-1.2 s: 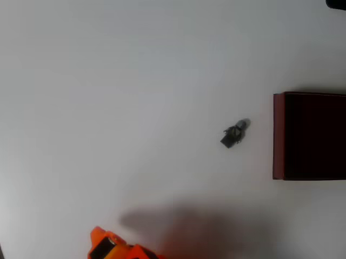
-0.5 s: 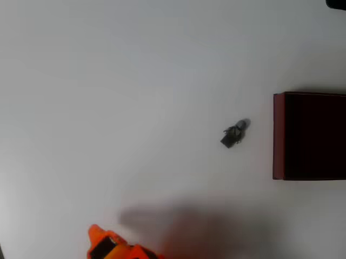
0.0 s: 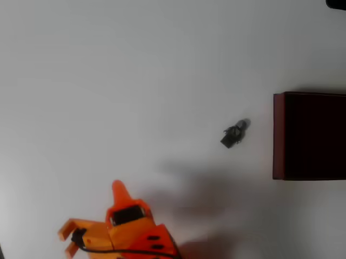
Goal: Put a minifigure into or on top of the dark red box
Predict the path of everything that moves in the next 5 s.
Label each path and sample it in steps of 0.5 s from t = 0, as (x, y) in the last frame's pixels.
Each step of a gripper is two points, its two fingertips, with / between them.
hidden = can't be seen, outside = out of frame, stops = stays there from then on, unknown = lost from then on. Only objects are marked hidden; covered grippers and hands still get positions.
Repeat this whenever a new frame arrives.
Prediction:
dark grey minifigure: (234, 134) (234, 134) hidden hidden hidden hidden hidden hidden hidden hidden (311, 142)
gripper: (127, 202)/(122, 185) (169, 155)/(183, 144) (204, 170)/(224, 177) (214, 146)/(231, 160) (215, 135)/(231, 149) (216, 138)/(231, 152) (223, 132)/(233, 142) (226, 129)/(231, 134) (276, 144)/(281, 148) (312, 148)/(324, 155) (304, 144)/(320, 139)

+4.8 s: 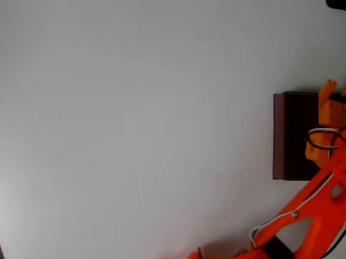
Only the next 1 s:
gripper: (312, 150)/(329, 153) (191, 143)/(194, 135) (101, 206)/(97, 201)

